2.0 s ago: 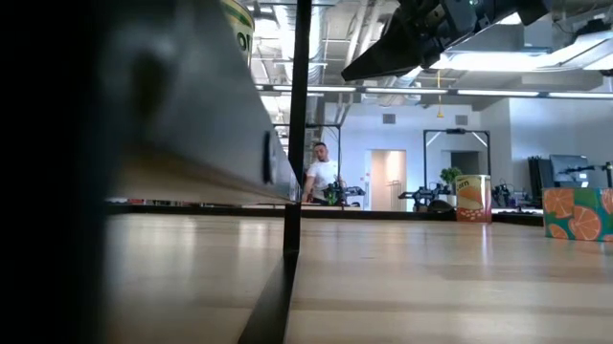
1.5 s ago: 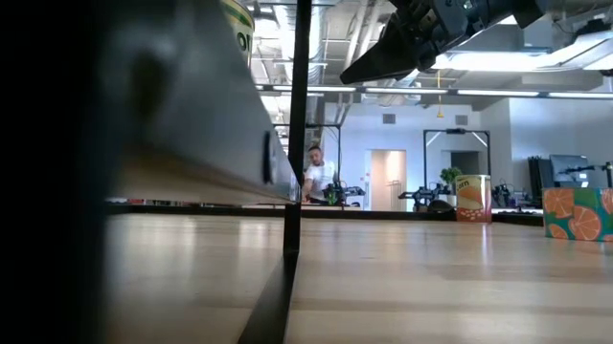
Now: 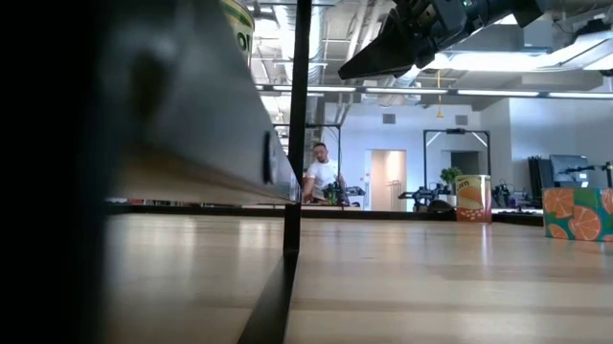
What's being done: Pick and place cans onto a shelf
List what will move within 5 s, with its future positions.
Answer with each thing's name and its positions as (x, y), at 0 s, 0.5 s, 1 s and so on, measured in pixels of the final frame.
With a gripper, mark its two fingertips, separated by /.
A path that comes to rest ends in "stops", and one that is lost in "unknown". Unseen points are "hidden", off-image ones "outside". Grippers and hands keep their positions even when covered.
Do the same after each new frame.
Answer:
robot's left gripper: outside outside outside outside outside outside outside (390, 6)/(390, 6) (317, 26)/(317, 26) (253, 43)/(253, 43) (242, 56)/(242, 56)
robot's right gripper: (341, 73)/(341, 73) (341, 73)/(341, 73) (341, 73)/(341, 73) (360, 48)/(359, 49) (451, 72)/(450, 73) (452, 75)/(452, 76) (444, 101)/(444, 101) (441, 113)/(445, 113) (445, 123)/(452, 122) (469, 149)/(479, 146) (459, 184)/(468, 180)

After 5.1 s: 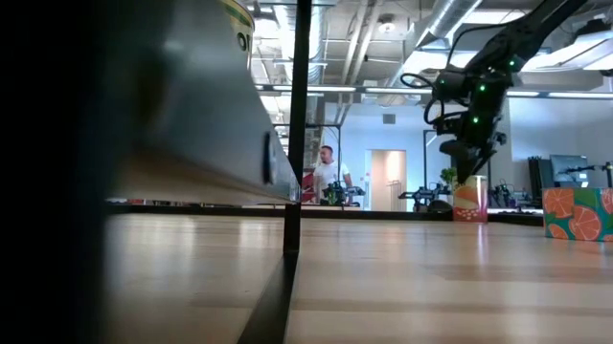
corn can: (470, 199) (470, 194) (444, 162) (473, 143) (436, 46) hidden hidden hidden hidden hidden hidden
robot's left gripper: (242, 56)/(242, 56) (240, 59)/(240, 59) (234, 70)/(234, 70) (234, 68)/(234, 68) (233, 69)/(233, 69) (232, 69)/(232, 69) (231, 71)/(231, 71) (231, 72)/(231, 72) (230, 73)/(230, 73) (229, 75)/(229, 75) (228, 78)/(228, 78)
robot's right gripper: (459, 186)/(467, 182) (458, 172)/(458, 172) (429, 127)/(429, 127) (466, 86)/(465, 86) outside outside outside outside outside outside outside

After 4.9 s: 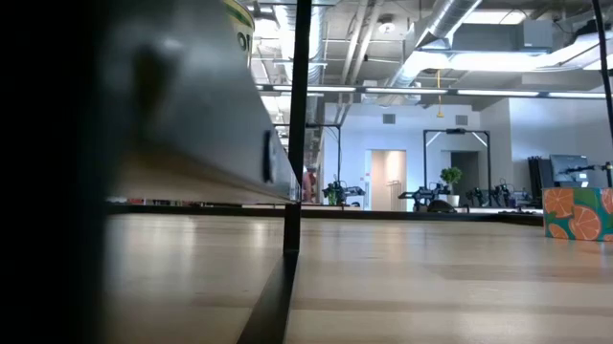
corn can: hidden hidden (205, 9) (213, 29) (215, 33) (215, 33) (215, 33) (215, 33) (215, 33) (214, 32) (209, 29)
robot's left gripper: (228, 78)/(228, 78) (228, 78)/(228, 78) (228, 78)/(228, 78) (228, 78)/(228, 78) (222, 71)/(222, 71) (215, 61)/(215, 61) outside outside outside outside outside
robot's right gripper: outside outside outside outside outside outside outside (408, 63)/(408, 63) (431, 58)/(431, 58) (440, 53)/(439, 54) (440, 53)/(439, 54)

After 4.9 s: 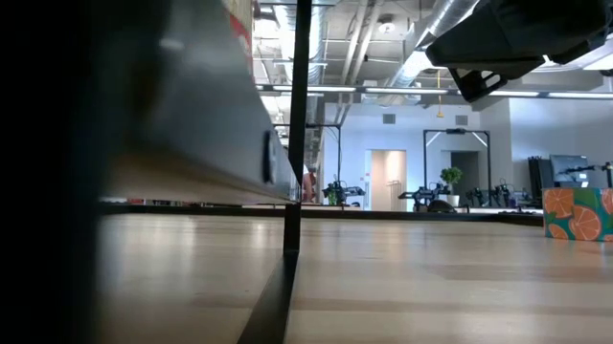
corn can: (210, 29) (207, 29) (200, 30) (195, 31) hidden hidden hidden hidden hidden hidden hidden
teal can with orange slice pattern: (579, 214) (579, 214) (579, 214) (579, 214) (579, 214) (579, 214) (579, 214) (568, 213) (426, 177) hidden hidden
robot's left gripper: outside outside outside outside outside outside (232, 2)/(232, 2) (193, 37)/(193, 37) (180, 25)/(180, 25) (183, 61)/(183, 61) (182, 71)/(182, 71)
robot's right gripper: (440, 53)/(439, 53) (440, 53)/(439, 53) (440, 51)/(440, 51) (443, 49)/(442, 50) (444, 49)/(442, 50) (543, 108)/(541, 109) (556, 170)/(558, 166) (548, 197)/(555, 195) (436, 157)/(437, 158) (253, 138)/(254, 138) (196, 178)/(196, 178)

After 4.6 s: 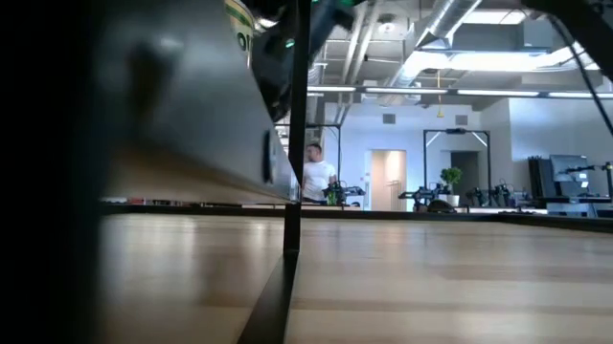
robot's left gripper: (183, 66)/(183, 66) (182, 71)/(182, 71) (184, 81)/(184, 81) (176, 90)/(176, 90) (164, 131)/(161, 130) (171, 168)/(156, 169) (160, 179)/(159, 179) (103, 27)/(103, 27) outside outside outside
robot's right gripper: (234, 146)/(234, 147) (196, 177)/(197, 177) (187, 141)/(189, 142) (261, 81)/(261, 81) (310, 92)/(310, 92) (335, 94)/(335, 94) stops

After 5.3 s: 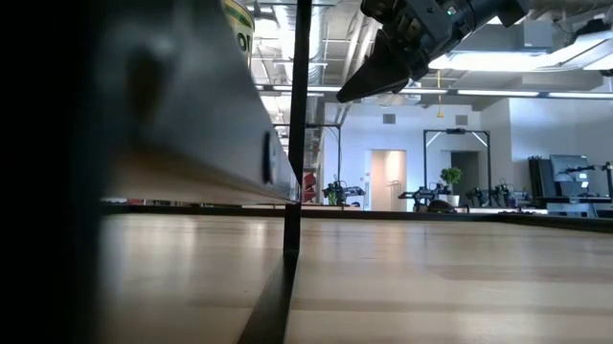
robot's left gripper: outside outside outside (194, 13)/(194, 13) (226, 59)/(226, 59) (205, 82)/(205, 82) (177, 93)/(177, 93) (168, 88)/(168, 88) stops
robot's right gripper: (339, 97)/(339, 97) (340, 97)/(340, 98) (341, 91)/(341, 91) (314, 68)/(314, 68) (362, 101)/(362, 101) (422, 121)/(422, 121) (457, 128)/(456, 128) (468, 105)/(468, 105) (465, 112)/(465, 113) stops

